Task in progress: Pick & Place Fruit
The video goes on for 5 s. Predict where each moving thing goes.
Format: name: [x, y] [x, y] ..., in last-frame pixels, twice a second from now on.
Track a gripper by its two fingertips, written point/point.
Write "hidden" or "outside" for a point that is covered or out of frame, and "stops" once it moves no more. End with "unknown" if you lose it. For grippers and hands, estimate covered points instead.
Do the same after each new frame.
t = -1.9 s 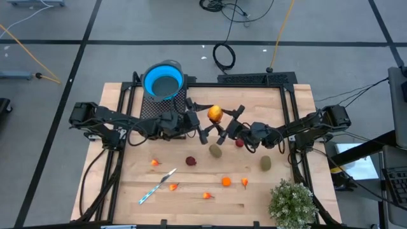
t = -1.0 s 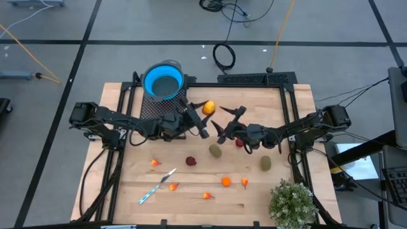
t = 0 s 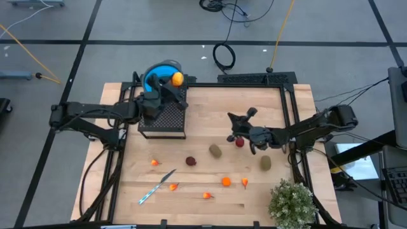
red and yellow mango: [176, 81] [173, 76] [169, 69] [163, 68] [162, 71] [160, 67] [162, 76] [162, 81] stops
robot's left gripper: [175, 74]/[183, 81] [174, 70]/[181, 76] [168, 61]/[175, 67] [161, 62]/[168, 68] [162, 65]/[169, 68] [158, 61]/[164, 63] [161, 69]/[168, 70] [160, 74]/[167, 76] [161, 77]/[167, 78] stops
robot's right gripper: [228, 113]/[228, 113] [242, 123]/[242, 123] [248, 141]/[248, 141] stops

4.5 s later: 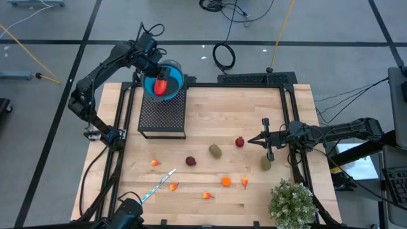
robot's left gripper: [161, 78]/[167, 79] [160, 78]/[167, 79] [160, 77]/[168, 79] [164, 66]/[169, 70] [173, 70]/[173, 70] [179, 79]/[179, 79] [168, 96]/[169, 96] [158, 106]/[158, 106] [154, 109]/[154, 109] stops
robot's right gripper: [248, 142]/[248, 142] [248, 142]/[248, 142] [248, 142]/[248, 142] [248, 141]/[248, 141] [248, 141]/[248, 141] [248, 142]/[248, 142] [248, 142]/[248, 142] [246, 138]/[246, 137] [238, 141]/[238, 141] [239, 145]/[238, 144] [240, 149]/[237, 139]

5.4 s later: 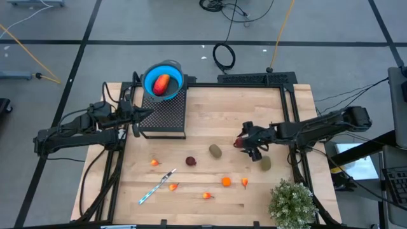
red pomegranate: [240, 142] [240, 142] [240, 142] hidden hidden [225, 136] [224, 137] [223, 138] [224, 139] [228, 149] [228, 149]
robot's left gripper: [155, 111]/[155, 111] [155, 111]/[155, 111] [155, 111]/[155, 111] [155, 110]/[155, 111] [155, 115]/[156, 116] [156, 115]/[157, 117] [161, 117]/[161, 119] stops
robot's right gripper: [240, 151]/[237, 138] [240, 148]/[237, 135] [240, 149]/[237, 136] [238, 147]/[237, 139] [229, 144]/[228, 136] [221, 140]/[220, 131] [220, 141]/[220, 135] [220, 142]/[220, 136] [220, 142]/[220, 135] [225, 155]/[221, 146] [252, 167]/[242, 160]

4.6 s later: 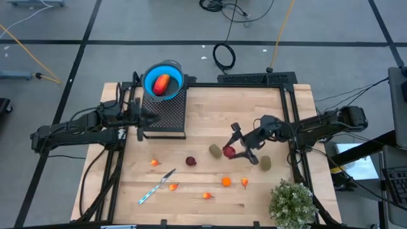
red pomegranate: [229, 151] [228, 148] [227, 146] [226, 141] [224, 134] [221, 129] [214, 130] stops
robot's left gripper: [161, 117]/[161, 120] [161, 118]/[162, 121] [161, 117]/[162, 120] [171, 120]/[171, 123] [184, 119]/[184, 122] [190, 113]/[189, 122] [206, 117]/[204, 131] [214, 123]/[212, 138] [214, 124]/[212, 136] [220, 126]/[218, 138] [220, 127]/[218, 139]
robot's right gripper: [228, 158]/[223, 149] [254, 167]/[245, 161] [247, 165]/[238, 158] [220, 138]/[219, 128] [220, 129]/[222, 119] [216, 132]/[217, 122] [210, 134]/[210, 124] stops

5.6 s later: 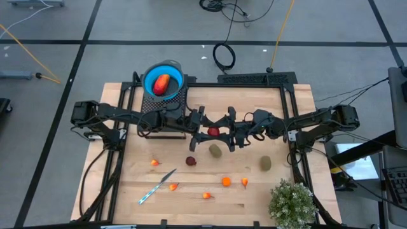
red pomegranate: [214, 132] [212, 127] [205, 118] [193, 103] [180, 85] [168, 70] [161, 68] [160, 71] [160, 71] hidden hidden
robot's left gripper: [220, 128]/[218, 137] [218, 123]/[217, 131] [210, 114]/[211, 122] [196, 96]/[199, 104] [180, 77]/[186, 84] [167, 64]/[174, 69] [160, 64]/[167, 68] [161, 68]/[168, 72] [160, 68]/[167, 72] [162, 75]/[168, 79] [160, 77]/[167, 80]
robot's right gripper: [210, 137]/[210, 127] [210, 136]/[210, 124] [216, 130]/[216, 120] [226, 129]/[226, 124] [237, 135]/[237, 135] [247, 141]/[247, 141] stops

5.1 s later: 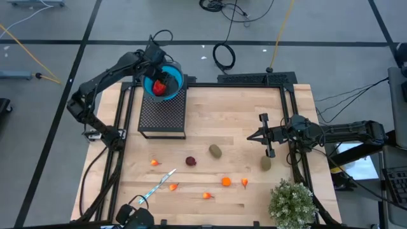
robot's left gripper: [160, 77]/[166, 80] [158, 79]/[165, 82] [160, 81]/[166, 84] [160, 80]/[167, 84] [159, 80]/[168, 84] [158, 71]/[166, 74] [169, 80]/[172, 82] [185, 106]/[185, 107] [189, 135]/[189, 135] [189, 141]/[189, 141] [190, 153]/[190, 154]

